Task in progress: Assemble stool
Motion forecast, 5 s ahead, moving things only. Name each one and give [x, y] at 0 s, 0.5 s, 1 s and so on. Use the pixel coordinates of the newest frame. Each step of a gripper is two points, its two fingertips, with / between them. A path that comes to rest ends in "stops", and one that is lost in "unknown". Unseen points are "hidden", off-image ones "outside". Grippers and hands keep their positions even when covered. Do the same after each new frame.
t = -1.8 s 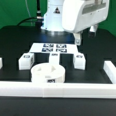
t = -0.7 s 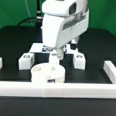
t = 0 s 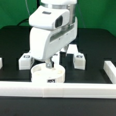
round white stool seat: [48, 74] [48, 74] [48, 74] [47, 76] [58, 77] [72, 77] [88, 78] [94, 78] stops
gripper: [51, 66]/[61, 57] [50, 73]/[60, 63] [50, 76]/[59, 66] [54, 71]/[55, 70] [54, 71]/[55, 70] [72, 71]/[73, 70] [93, 72]/[93, 72] [98, 72]/[98, 72] [98, 72]/[102, 65] [89, 60]/[97, 52] [72, 56]/[82, 49]

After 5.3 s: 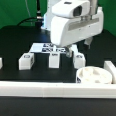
white stool leg: [79, 61] [79, 61] [79, 61] [79, 61] [79, 61] [79, 61] [80, 60] [80, 58] [85, 43] [87, 44] [94, 41]
gripper: [71, 56]/[83, 50] [71, 55]/[90, 52] [68, 57]/[88, 57] [68, 58]/[88, 59] [68, 57]/[87, 58] [70, 58]/[89, 58] [74, 60]/[85, 60] [76, 57]/[85, 57] [79, 42]/[90, 42] [83, 42]/[94, 41] [87, 40]/[98, 39]

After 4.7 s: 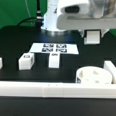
white stool leg: [92, 38] [95, 44] [106, 46] [113, 51] [110, 53] [108, 55] [107, 58] [108, 58] [111, 57] [111, 58] [110, 61]
gripper: [86, 37]/[97, 36] [90, 42]/[101, 41] [98, 43]/[111, 42] [108, 46]/outside [105, 49]/outside [106, 49]/outside [103, 54]/[113, 53] [102, 54]/[112, 54] [107, 51]/outside [107, 52]/outside [106, 56]/[115, 55]

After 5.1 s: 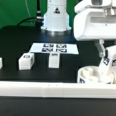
white stool leg: [109, 61] [109, 63] [110, 64] [110, 64] stops
gripper: [105, 57]/[115, 56] [105, 58]/[114, 57] [101, 57]/outside [103, 46]/outside [100, 50]/outside [105, 49]/outside [107, 52]/outside [109, 54]/[115, 48] [115, 58]/[110, 51] outside/[105, 52] [115, 61]/[104, 54]

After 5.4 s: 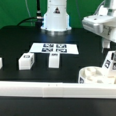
round white stool seat: [97, 78] [96, 77] [96, 77] [96, 77] [96, 77] [96, 77] [95, 74] [93, 74] [92, 75] stops
white stool leg: [111, 65] [112, 65] [111, 66] [110, 66] [110, 66] [109, 66] [109, 63] [105, 64] [102, 64] stops
gripper: [113, 59]/[106, 55] [111, 58]/[112, 55] [109, 57]/[115, 56] [105, 57]/outside [106, 56]/outside [107, 56]/outside [113, 55]/outside [112, 51]/outside [110, 47]/outside [107, 47]/outside [104, 48]/outside

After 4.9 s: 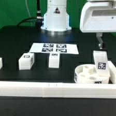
round white stool seat: [92, 75] [92, 75] [92, 75] [92, 75] [92, 76] [92, 76] [92, 76] [94, 77] [95, 77] [96, 77] [96, 77]
white stool leg: [102, 64] [102, 64] [102, 64] [102, 64] [102, 64] [103, 65] [104, 65] [106, 65] [109, 65] [110, 65] [111, 65]
gripper: [105, 48]/outside [103, 49]/outside [105, 55]/[114, 49] [106, 60]/[108, 52] [104, 61]/[106, 53] [103, 59]/[105, 55] [102, 59]/[109, 56] [103, 58]/[114, 57] [103, 57]/[115, 58] [107, 56]/outside [110, 55]/outside

